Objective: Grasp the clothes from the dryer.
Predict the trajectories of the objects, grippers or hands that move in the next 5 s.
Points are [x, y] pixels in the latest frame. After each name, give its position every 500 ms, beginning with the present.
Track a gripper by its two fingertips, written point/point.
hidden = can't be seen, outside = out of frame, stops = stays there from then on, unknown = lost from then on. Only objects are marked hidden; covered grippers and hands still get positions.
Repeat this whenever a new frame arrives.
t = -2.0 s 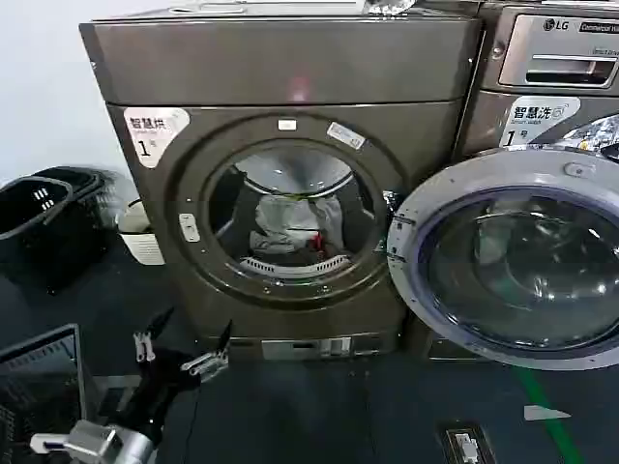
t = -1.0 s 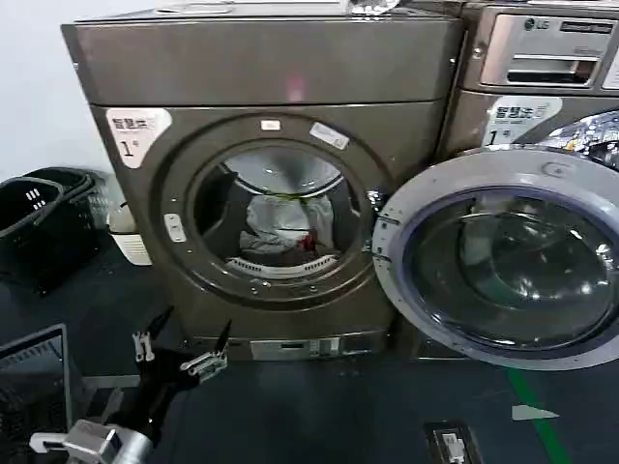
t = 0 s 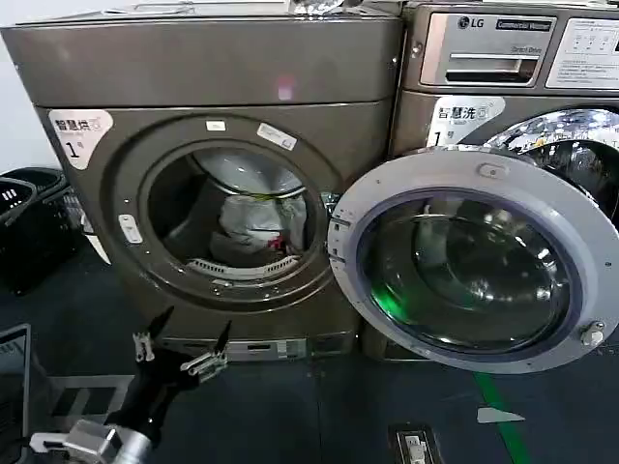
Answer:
grey clothes with red patch: [260, 229] [263, 229] [259, 237] [256, 246] [255, 256] [253, 266] [253, 278] stops
robot's left gripper: [181, 307]/[227, 317] [182, 307]/[227, 317] [182, 307]/[227, 317] [182, 307]/[227, 317] [182, 308]/[227, 318] [182, 308]/[227, 318] [182, 309]/[226, 318] [184, 307]/[228, 317] [203, 293]/[243, 301] [225, 250]/[260, 255] [241, 204]/[272, 206]

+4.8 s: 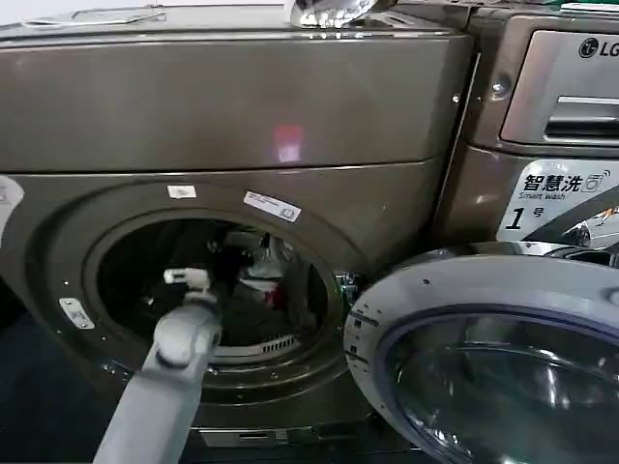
robot's left gripper: [235, 222]/[267, 224] [251, 189]/[280, 192] [288, 195]/[306, 215] [283, 248]/[284, 274] [268, 275]/[263, 300] [262, 288]/[258, 313] [268, 287]/[265, 313] [275, 292]/[273, 317] [271, 307]/[270, 310] [264, 309]/[264, 310] [255, 311]/[255, 311]

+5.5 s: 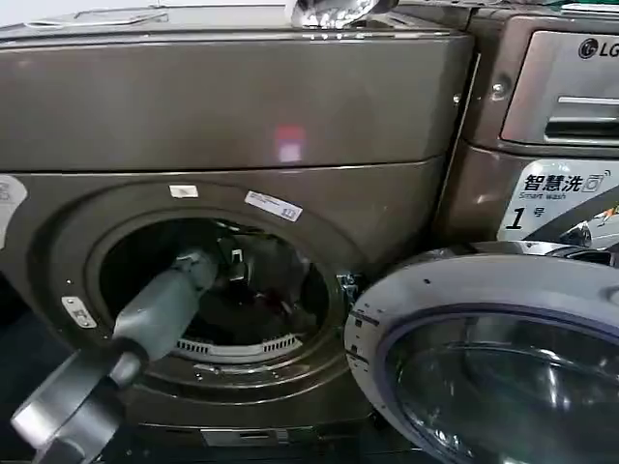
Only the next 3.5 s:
grey clothes with red patch: [265, 282] [269, 278] [273, 274] [270, 269] stops
robot's left gripper: [260, 300]/[260, 300] [285, 262]/[285, 262] [271, 225]/[271, 225] [256, 216]/[256, 216] [254, 207]/[254, 207] [252, 203]/[252, 203] stops

